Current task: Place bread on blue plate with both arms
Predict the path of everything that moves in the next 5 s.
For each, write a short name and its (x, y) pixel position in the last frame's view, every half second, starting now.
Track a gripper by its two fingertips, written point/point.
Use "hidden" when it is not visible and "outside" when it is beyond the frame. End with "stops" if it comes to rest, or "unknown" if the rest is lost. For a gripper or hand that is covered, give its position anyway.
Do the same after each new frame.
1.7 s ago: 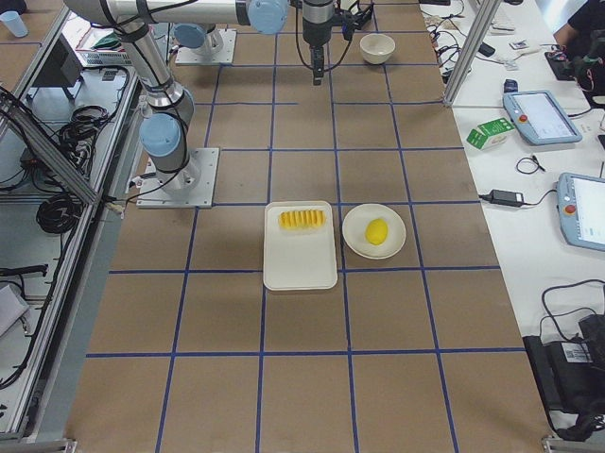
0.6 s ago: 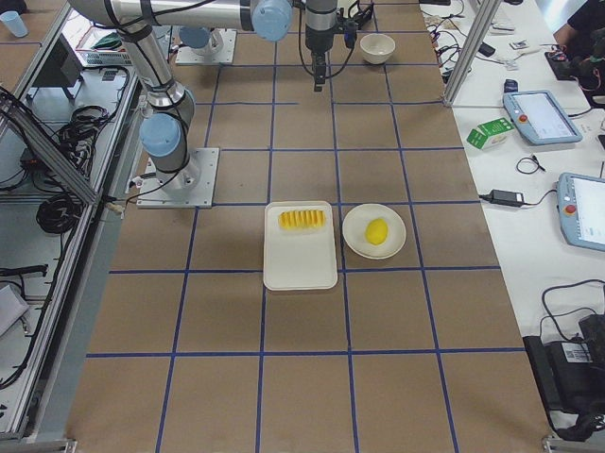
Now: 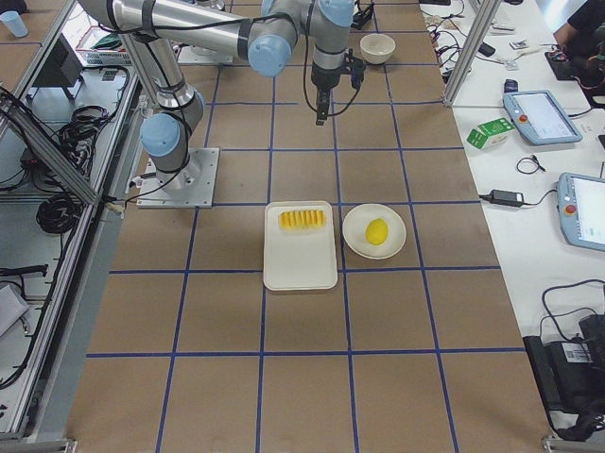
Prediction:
yellow ridged bread: (302, 219) (302, 219) (302, 219) (302, 219) (302, 219) (302, 219) (302, 218) (305, 215) (309, 199) (316, 170) (322, 142)
black robot gripper: (320, 126)/(320, 119) (316, 161)/(316, 154) (312, 196)/(312, 188) (309, 224)/(309, 216) (307, 226)/(307, 218) (306, 228)/(306, 220) (305, 228)/(305, 220) (307, 221)/(307, 215) (311, 204)/(311, 198) (317, 175)/(317, 170) (323, 146)/(324, 141)

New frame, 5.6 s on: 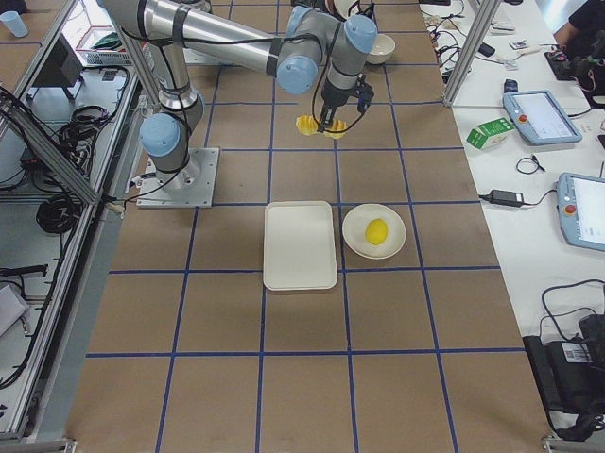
yellow ridged bread: (320, 126) (320, 110) (323, 98) (325, 92) (324, 90) (323, 88) (321, 93) (318, 97) (315, 102) stops
blue plate: hidden (327, 73) (320, 88) (316, 97) stops
black robot gripper: (321, 131)/(322, 126) (320, 115)/(321, 109) (323, 103)/(323, 97) (325, 95)/(325, 91) (325, 93)/(325, 89) (324, 92)/(324, 87) (322, 95)/(322, 90) (320, 98)/(320, 92) (318, 101)/(318, 95) (319, 95)/(319, 90) (320, 89)/(320, 84)

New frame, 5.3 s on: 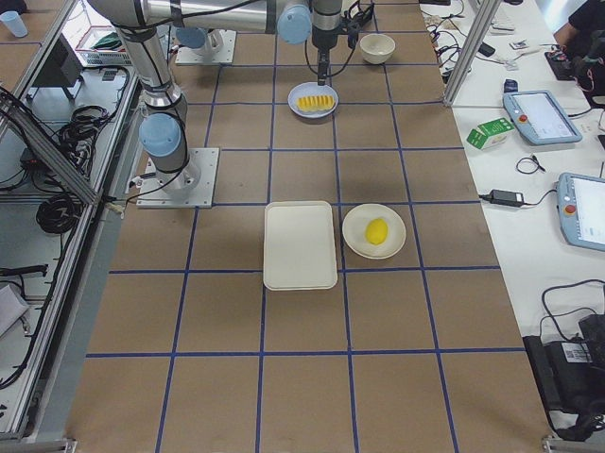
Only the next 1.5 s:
black robot gripper: (321, 85)/(321, 80) (316, 85)/(316, 80) (311, 87)/(311, 82) (309, 93)/(309, 88)

